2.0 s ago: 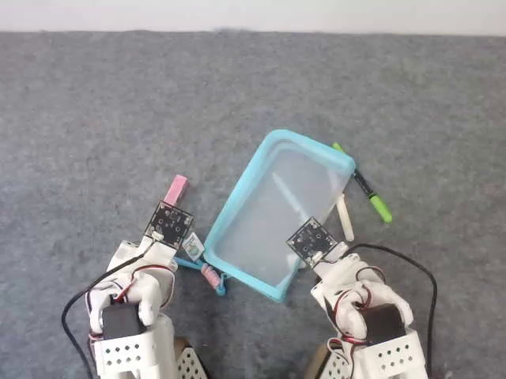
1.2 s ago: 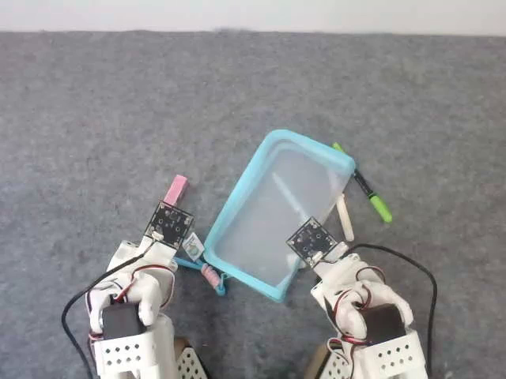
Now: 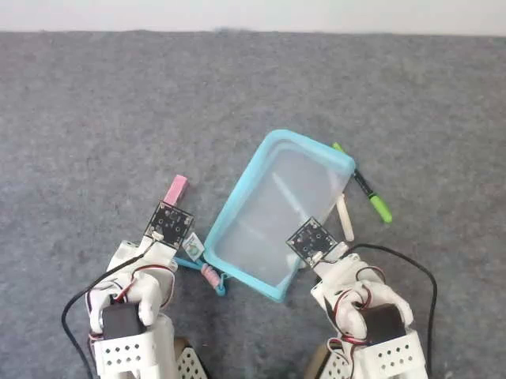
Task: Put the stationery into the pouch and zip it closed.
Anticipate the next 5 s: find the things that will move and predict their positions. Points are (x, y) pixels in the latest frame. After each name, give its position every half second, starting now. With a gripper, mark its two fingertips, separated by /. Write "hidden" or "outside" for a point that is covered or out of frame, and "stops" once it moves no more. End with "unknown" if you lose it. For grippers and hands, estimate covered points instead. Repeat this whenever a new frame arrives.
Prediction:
blue-trimmed mesh zipper pouch: (278, 215) (278, 215) (278, 215) (278, 215) (278, 215) (272, 202) (261, 188) (236, 169) (236, 171) (236, 171) (232, 163)
right gripper: (308, 253)/(313, 248) (308, 253)/(313, 248) (308, 253)/(313, 248) (311, 249)/(316, 244) (338, 237)/(345, 233) (294, 246)/(299, 241) (264, 241)/(269, 235) (291, 188)/(298, 184) (295, 171)/(303, 167) (274, 222)/(284, 213) (279, 205)/(289, 198)

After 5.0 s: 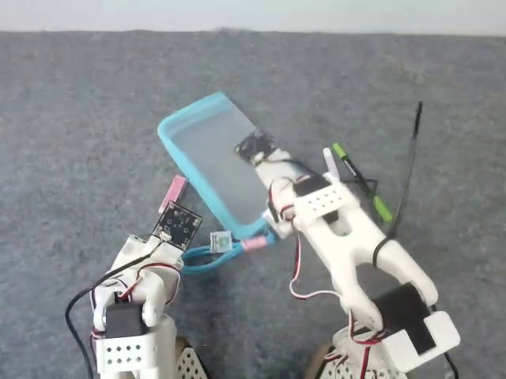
blue-trimmed mesh zipper pouch: (232, 163) (229, 150) (228, 144) (228, 144) (228, 144) (228, 144) (231, 144) (232, 144) (234, 143) (242, 138) (244, 139)
right gripper: (279, 205)/(289, 198) (297, 178)/(307, 173) (296, 172)/(309, 165) (272, 195)/(291, 186) (260, 209)/(280, 199) (274, 204)/(291, 197) (301, 186)/(314, 182) (258, 199)/(268, 190) (249, 209)/(257, 198) (266, 195)/(276, 184) (280, 193)/(295, 182)

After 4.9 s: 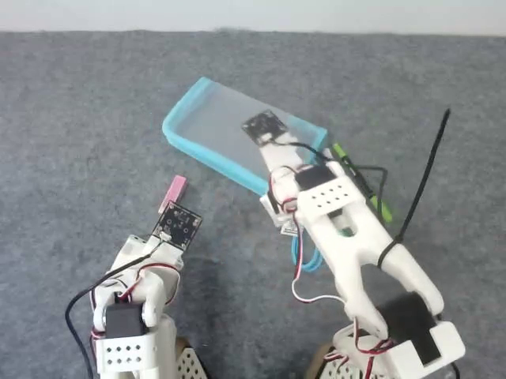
blue-trimmed mesh zipper pouch: (244, 139) (244, 139) (240, 139) (219, 136) (226, 141) (233, 146) (239, 159) (240, 171) (237, 171) (235, 169) (240, 165)
left gripper: (161, 237)/(167, 240) (161, 237)/(167, 240) (161, 237)/(167, 240) (161, 237)/(167, 240) (151, 219)/(158, 222) (141, 201)/(149, 204) (151, 174)/(173, 175) (155, 160)/(190, 158) (157, 164)/(206, 151) (160, 168)/(205, 150) (174, 152)/(191, 147)
right gripper: (279, 190)/(294, 179) (283, 201)/(300, 191) (293, 188)/(299, 185) (274, 154)/(281, 150) (278, 152)/(285, 148) (282, 150)/(289, 145) (285, 170)/(292, 165) (284, 198)/(291, 193) (281, 211)/(289, 205) (278, 215)/(286, 209) (268, 227)/(276, 220)

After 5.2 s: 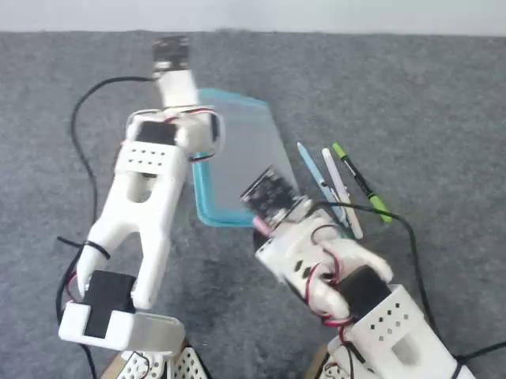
blue-trimmed mesh zipper pouch: (244, 159) (236, 170) (247, 167) (252, 164) (260, 154) (263, 149) (269, 148) (275, 148) (280, 130) (283, 137) (319, 142)
left gripper: (183, 141)/(195, 140) (180, 138)/(202, 143) (151, 155)/(202, 156) (152, 169)/(202, 160) (150, 176)/(193, 166) (170, 185)/(214, 183) (166, 177)/(208, 171) (161, 170)/(203, 159) (172, 181)/(208, 172) (193, 137)/(238, 128) (187, 131)/(241, 124)
right gripper: (263, 231)/(271, 224) (244, 237)/(252, 230) (257, 227)/(265, 220) (269, 218)/(277, 212) (287, 202)/(296, 197) (288, 198)/(297, 194) (290, 203)/(299, 198) (291, 207)/(301, 202) (291, 191)/(300, 186) (277, 209)/(286, 203) (347, 162)/(357, 159)

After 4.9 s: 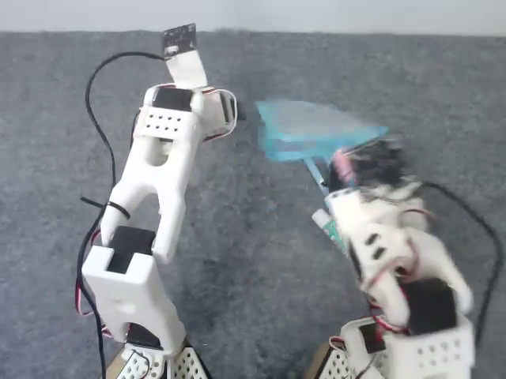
blue-trimmed mesh zipper pouch: (315, 132) (338, 182) (275, 133) (234, 133) (192, 134) (186, 136) (202, 155) (204, 173) (202, 262) hidden (236, 154)
left gripper: (191, 128)/(245, 118) (172, 145)/(222, 151) (139, 167)/(190, 174) (164, 168)/(223, 182) (189, 168)/(255, 190) (165, 165)/(233, 178) (123, 160)/(195, 159) (109, 155)/(181, 152) (106, 149)/(166, 154) (139, 162)/(209, 171) (123, 166)/(194, 169)
right gripper: (342, 173)/(353, 169) (364, 121)/(376, 117) (294, 126)/(304, 119) (246, 106)/(256, 98) (198, 85)/(207, 77) (195, 92)/(203, 84) (206, 113)/(215, 105) (211, 142)/(219, 134) (181, 172)/(190, 162) (182, 133)/(191, 124) (210, 85)/(219, 78)

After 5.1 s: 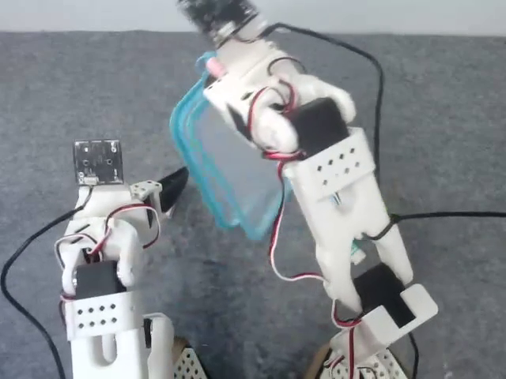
blue-trimmed mesh zipper pouch: (236, 154) (238, 149) (240, 145) (239, 143) (233, 145) (239, 131) (244, 117) (206, 104) (157, 90) (164, 95) (196, 120)
left gripper: (117, 167)/(187, 167) (130, 156)/(207, 165) (144, 146)/(226, 163) (155, 140)/(235, 156) (164, 140)/(229, 144) (178, 143)/(216, 147) (191, 146)/(203, 150) (173, 141)/(180, 144) (144, 133)/(153, 137) (147, 131)/(155, 133) (159, 166)/(168, 171)
right gripper: (217, 76)/(225, 69) (225, 75)/(234, 69) (234, 75)/(242, 69) (237, 81)/(245, 74) (232, 95)/(240, 88) (205, 137)/(213, 129) (178, 180)/(186, 170) (192, 192)/(209, 162) (232, 199)/(262, 152) (278, 183)/(315, 144) (271, 174)/(311, 127)

